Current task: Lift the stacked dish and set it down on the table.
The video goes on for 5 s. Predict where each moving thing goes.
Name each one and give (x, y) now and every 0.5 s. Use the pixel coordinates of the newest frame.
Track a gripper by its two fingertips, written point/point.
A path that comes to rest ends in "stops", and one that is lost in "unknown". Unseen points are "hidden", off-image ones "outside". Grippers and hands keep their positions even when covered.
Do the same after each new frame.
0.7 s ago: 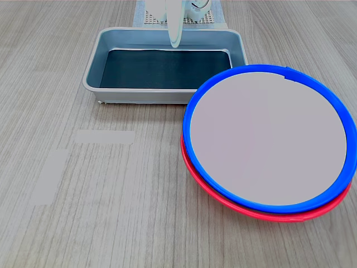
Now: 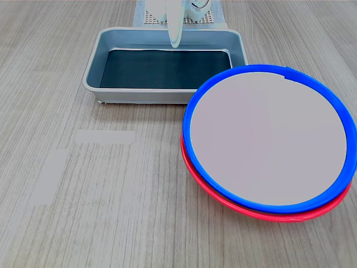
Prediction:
blue-rimmed white bowl: (270, 139) (270, 139) (270, 139) (270, 139) (270, 139) (271, 138) (285, 128) (263, 109) (168, 99) (90, 127) (89, 145)
white robot gripper: (175, 47)/(174, 42) (178, 47)/(178, 42) (182, 47)/(182, 42) (217, 40)/(232, 37) (234, 65)/(253, 69) (241, 90)/(255, 97) (245, 76)/(257, 82) (227, 53)/(233, 57) (161, 42)/(158, 44) (103, 73)/(98, 77) (103, 94)/(97, 99)

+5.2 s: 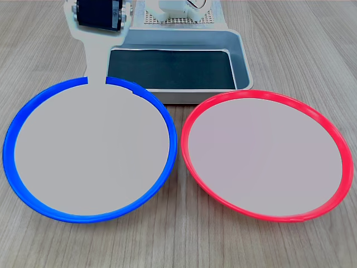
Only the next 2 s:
white robot gripper: (104, 100)/(98, 105) (108, 100)/(104, 107) outside outside (177, 47)/(177, 43)

